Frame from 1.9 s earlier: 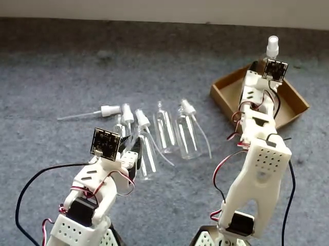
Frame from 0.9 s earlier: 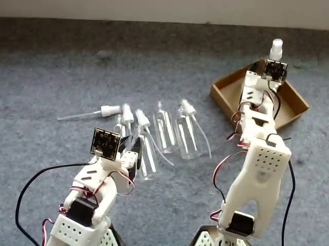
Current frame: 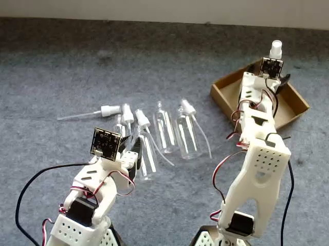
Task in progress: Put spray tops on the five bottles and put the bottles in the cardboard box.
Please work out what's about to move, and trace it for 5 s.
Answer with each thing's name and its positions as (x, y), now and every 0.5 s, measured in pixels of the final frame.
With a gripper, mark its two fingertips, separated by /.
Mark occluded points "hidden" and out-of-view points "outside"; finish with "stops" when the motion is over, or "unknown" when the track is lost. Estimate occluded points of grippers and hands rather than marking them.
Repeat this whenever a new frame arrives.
clear plastic bottle: (187, 134) (187, 134) (187, 134) (187, 134) (187, 134) (187, 134) (187, 134) (187, 134) (186, 135) (187, 137) (191, 128)
left gripper: (132, 135)/(139, 137) (132, 135)/(139, 137) (132, 135)/(139, 137) (132, 135)/(139, 137) (128, 134)/(136, 135) (109, 127)/(117, 127) (90, 120)/(99, 119) stops
right gripper: (253, 64)/(290, 74) (261, 55)/(299, 66) (271, 37)/(313, 50) (279, 20)/(325, 35) (265, 23)/(312, 38) (228, 60)/(258, 67) (191, 97)/(204, 96) (183, 105)/(197, 103) (176, 112)/(191, 109) (174, 115)/(188, 112) (183, 104)/(198, 102)

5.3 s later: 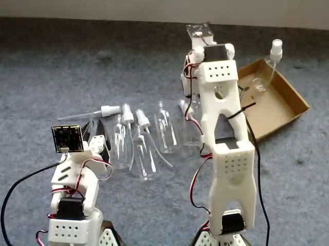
clear plastic bottle: (193, 122) (192, 131) (191, 139) (190, 145) (190, 145) (190, 145) (191, 146) (195, 139) (204, 132) (207, 133) (208, 136)
white spray top with tube: (195, 122) (200, 121) (204, 119) (207, 118) (207, 118) (207, 118) (207, 118) (207, 118) hidden hidden (207, 118)
left gripper: (91, 120)/(100, 119) (91, 120)/(100, 119) (91, 120)/(100, 119) (91, 120)/(100, 119) (91, 120)/(100, 119) (91, 120)/(100, 119) (91, 120)/(100, 119) (91, 120)/(100, 119) (92, 120)/(101, 120) (93, 123)/(102, 127) (93, 128)/(103, 136)
right gripper: (189, 97)/(205, 96) (188, 100)/(205, 98) (187, 103)/(205, 100) (185, 115)/(206, 111) (180, 134)/(206, 129) (174, 133)/(204, 128) (178, 143)/(204, 138) (181, 133)/(206, 129) (188, 128)/(216, 122) (190, 130)/(219, 125) (191, 133)/(219, 129)

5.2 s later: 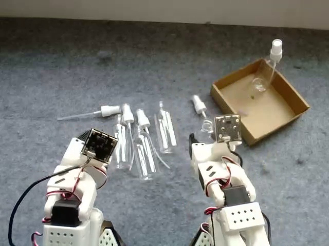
clear plastic bottle: (208, 137) (209, 135) (209, 132) (210, 131) (210, 132) (210, 132) (210, 132) (209, 132) (206, 133) (203, 133) (202, 134)
left gripper: (93, 130)/(103, 139) (90, 127)/(97, 138) (87, 125)/(92, 136) (84, 112)/(89, 130) (94, 106)/(100, 127) (106, 105)/(110, 119) (108, 105)/(111, 117) (104, 102)/(106, 112) stops
right gripper: (192, 134)/(220, 131) (193, 127)/(220, 125) (194, 121)/(221, 119) (195, 117)/(221, 115) (195, 118)/(221, 116) (195, 118)/(221, 116) (195, 118)/(221, 116) (194, 118)/(220, 116) (191, 119)/(217, 117) (188, 120)/(214, 118) (187, 120)/(212, 118)

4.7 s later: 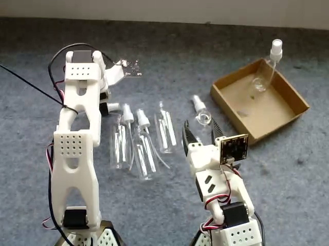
clear plastic bottle: (202, 134) (202, 134) (202, 134) (202, 134) (198, 135) (190, 137) (187, 139) stops
white spray top with tube: (94, 110) (93, 108) (93, 107) (100, 88) (122, 84) (149, 90) (176, 89) (186, 83) (171, 101) (181, 83) (172, 74)
left gripper: (103, 104)/(105, 115) (103, 101)/(105, 112) (103, 98)/(105, 109) (109, 77)/(113, 88) (130, 69)/(136, 81) (154, 73)/(162, 85) (178, 73)/(190, 85) (184, 68)/(202, 79) (166, 89)/(184, 99) (172, 74)/(190, 81) (161, 66)/(178, 72)
right gripper: (187, 120)/(212, 118) (187, 120)/(212, 118) (187, 120)/(212, 118) (187, 120)/(212, 118) (182, 122)/(208, 119) (174, 126)/(199, 120) (170, 128)/(195, 121) (170, 129)/(194, 123) (170, 129)/(194, 123) (170, 129)/(194, 123) (169, 131)/(191, 121)

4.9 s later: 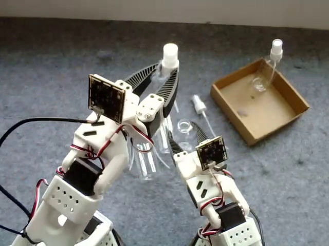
clear plastic bottle: (186, 140) (186, 140) (186, 140) (187, 140) (187, 140) (187, 140) (187, 140) (186, 140) (188, 140) (190, 139) (215, 132)
white spray top with tube: (171, 71) (174, 85) (182, 109) (186, 122) (187, 125) (186, 126) (186, 126) (186, 126) (188, 126) (190, 125) (216, 117)
left gripper: (161, 63)/(178, 69) (162, 77)/(180, 84) (173, 103)/(188, 110) (179, 116)/(193, 123) (180, 118)/(194, 126) (179, 119)/(193, 127) (179, 120)/(193, 127) (173, 122)/(187, 129) (152, 125)/(162, 129) (131, 128)/(137, 130) (130, 130)/(137, 132)
right gripper: (169, 131)/(191, 121) (169, 131)/(191, 121) (170, 131)/(192, 122) (170, 130)/(193, 123) (170, 130)/(194, 123) (170, 130)/(194, 123) (170, 130)/(194, 123) (170, 130)/(194, 123) (172, 129)/(196, 122) (174, 129)/(198, 122) (199, 119)/(225, 115)

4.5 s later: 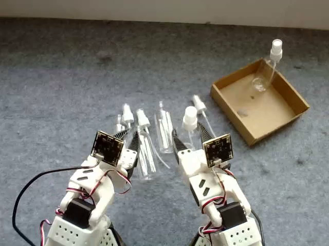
clear plastic bottle: (190, 139) (215, 132) (240, 125) (254, 116) (252, 105) (250, 95) (249, 86) (248, 82) (246, 83) stops
white spray top with tube: (190, 125) (216, 117) (241, 110) (255, 101) (253, 90) (251, 79) (249, 71) (249, 66) stops
right gripper: (174, 129)/(198, 122) (199, 119)/(225, 115) (225, 110)/(252, 108) (239, 100)/(267, 100) (238, 91)/(265, 91) (236, 82)/(263, 82) (235, 75)/(261, 76) (234, 72)/(260, 72) (233, 72)/(258, 74) (232, 72)/(256, 75) (233, 69)/(257, 73)

